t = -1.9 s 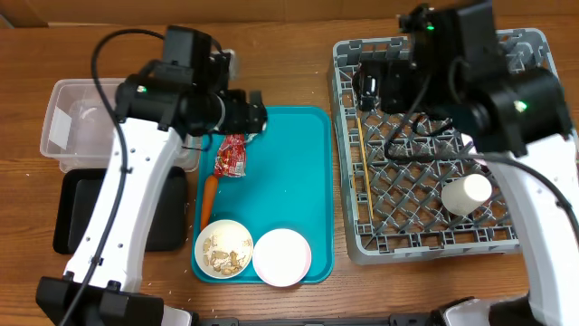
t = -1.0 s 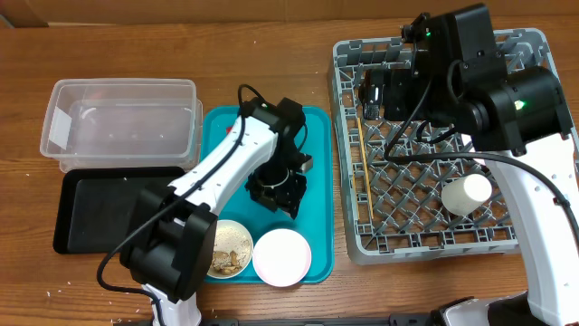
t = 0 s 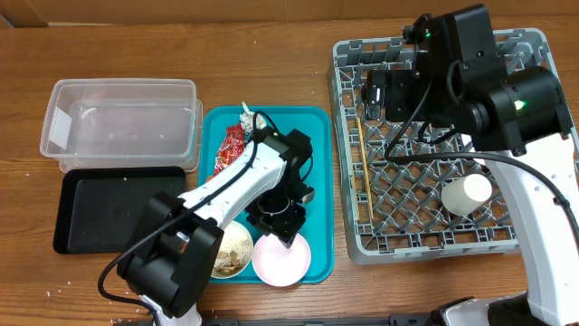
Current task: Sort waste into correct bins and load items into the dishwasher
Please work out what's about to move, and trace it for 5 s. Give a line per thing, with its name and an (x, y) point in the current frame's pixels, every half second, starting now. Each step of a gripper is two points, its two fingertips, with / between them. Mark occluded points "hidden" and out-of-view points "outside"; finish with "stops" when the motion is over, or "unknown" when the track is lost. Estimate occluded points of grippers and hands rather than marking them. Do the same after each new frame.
pink bowl: (281, 257) (281, 250) (281, 242) (280, 230) (279, 222) (296, 206) (310, 158) (321, 128) (336, 120) (372, 107) (440, 88)
left gripper: (289, 244)/(274, 230) (288, 236)/(277, 225) (287, 228)/(280, 219) (281, 217)/(277, 210) (274, 209)/(271, 202) (276, 199)/(271, 194) (288, 151)/(281, 148) (298, 121)/(291, 123) (303, 107)/(298, 129) (303, 98)/(298, 132) (293, 96)/(289, 130)
right gripper: (372, 86)/(372, 118) (373, 87)/(373, 119) (373, 88)/(373, 121) (374, 89)/(374, 121) (374, 89)/(374, 121) (373, 89)/(373, 121) (362, 93)/(362, 125) (327, 115)/(327, 140) (350, 115)/(350, 129) (388, 106)/(389, 114) (448, 83)/(452, 90)

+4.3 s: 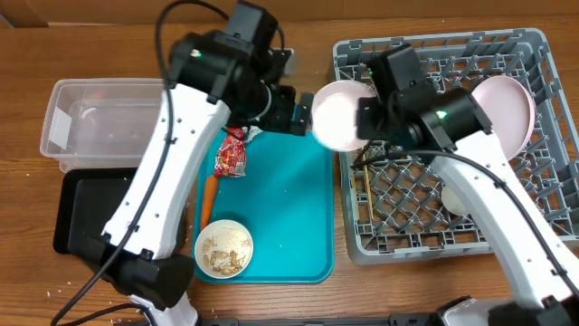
pink bowl: (345, 115) (413, 96) (453, 85) (451, 89) (449, 87) (455, 86) (448, 92) (415, 101) (394, 109) (387, 112) (384, 112)
left gripper: (307, 100)/(302, 132) (297, 97)/(293, 131) (291, 96)/(286, 131) (290, 99)/(285, 134) (289, 99)/(285, 135) (290, 98)/(286, 133) (290, 98)/(286, 133) (290, 97)/(286, 132) (290, 97)/(285, 132) (280, 108)/(277, 140) (265, 126)/(263, 154)
right gripper: (364, 115)/(364, 123) (424, 92)/(427, 99) (458, 78)/(463, 86) (454, 80)/(459, 87) (450, 78)/(456, 86) (456, 79)/(462, 86) (450, 89)/(455, 96) (415, 106)/(420, 113) (396, 113)/(404, 122) (372, 115)/(377, 131) (339, 116)/(340, 142)

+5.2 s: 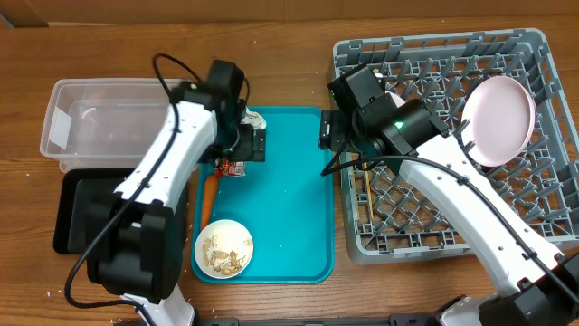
crumpled white napkin: (251, 125) hidden hidden (249, 132) hidden (159, 193) hidden hidden (159, 193) (159, 193) (154, 186)
red wrapper: (231, 152) (232, 158) (233, 164) (233, 177) stops
left gripper: (259, 133)/(258, 159) (258, 123)/(257, 147) (254, 122)/(253, 137) (251, 128)/(250, 136) (181, 131)/(182, 139) (187, 110)/(193, 141) (236, 140)/(236, 166) (231, 152)/(232, 177) (192, 152)/(196, 178) (159, 180)/(171, 202) (151, 183)/(160, 198)

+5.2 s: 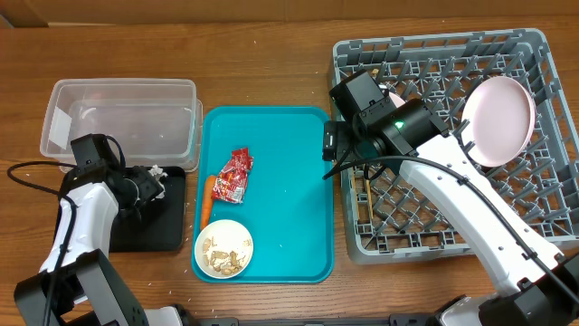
crumpled white napkin: (151, 182) (148, 192) (147, 196) hidden hidden hidden hidden (150, 134) (142, 134) (130, 135) (130, 135)
left gripper: (149, 180)/(157, 192) (143, 186)/(153, 205) (132, 152)/(148, 179) (143, 177)/(157, 198) (147, 198)/(153, 207) (140, 173)/(144, 180) (132, 141)/(137, 148) (142, 130)/(147, 138) (188, 124)/(191, 141) (244, 117)/(243, 145) (243, 161)/(236, 167)

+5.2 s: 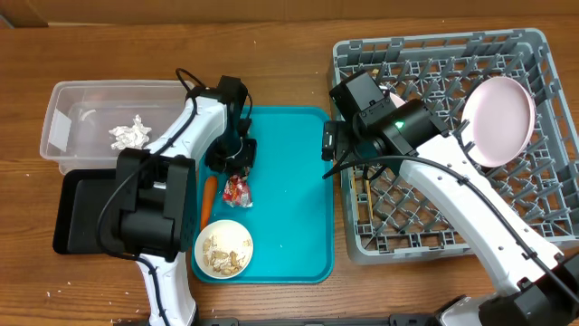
white bowl: (223, 248) (223, 248) (223, 248) (223, 248) (223, 248) (223, 248) (223, 248) (223, 248) (228, 251) (229, 240) (205, 203)
red wrapper: (237, 185) (174, 138) (137, 136) (132, 139) stops
rice and peanut scraps: (225, 252) (225, 252) (225, 252) (225, 252) (225, 252) (225, 252) (225, 252) (225, 252) (229, 255) (229, 244) (205, 208)
left gripper: (242, 176)/(234, 175) (174, 122)/(174, 129) (162, 89)/(168, 115) (219, 113)/(218, 145) (266, 139)/(259, 171) (281, 149)/(272, 180) (290, 169)/(280, 199) (291, 205)/(281, 231) (279, 237)/(270, 251) (255, 235)/(247, 234) (229, 192)/(222, 194)
right gripper: (328, 127)/(327, 158) (328, 125)/(326, 155) (327, 124)/(326, 155) (326, 122)/(324, 153) (325, 120)/(323, 151) (325, 120)/(323, 151) (341, 116)/(337, 146) (380, 104)/(372, 133) (402, 98)/(392, 126) stops

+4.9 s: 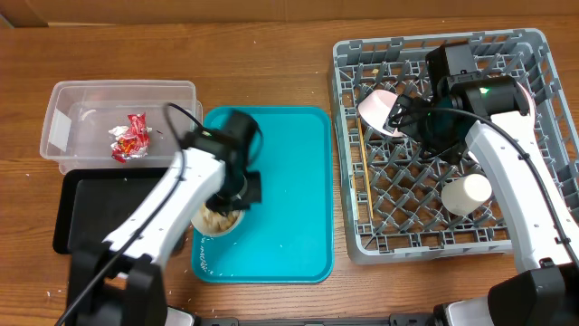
white bowl: (218, 209) (154, 180) (139, 166) (119, 175) (193, 148) (284, 116) (367, 129) (395, 151) (384, 160) (375, 161) (369, 160)
red wrapper: (132, 139) (132, 139) (137, 123) stops
rice and peanut scraps: (218, 213) (154, 187) (142, 203) (129, 215) stops
left gripper: (245, 199)/(237, 199) (165, 164)/(162, 172) (149, 161)/(142, 173) (124, 168)/(119, 179) (200, 149)/(195, 159) (294, 125)/(290, 133) (377, 133)/(372, 140) (406, 152)/(402, 158) (400, 147)/(398, 158) (339, 130)/(346, 148) (280, 116)/(295, 139)
right gripper: (401, 101)/(391, 129) (401, 101)/(391, 129) (402, 102)/(392, 131) (402, 102)/(392, 131) (422, 100)/(414, 129) (448, 98)/(441, 125) (472, 101)/(466, 128) (477, 102)/(470, 129) (476, 102)/(470, 129) (452, 93)/(445, 121) (429, 84)/(420, 112)

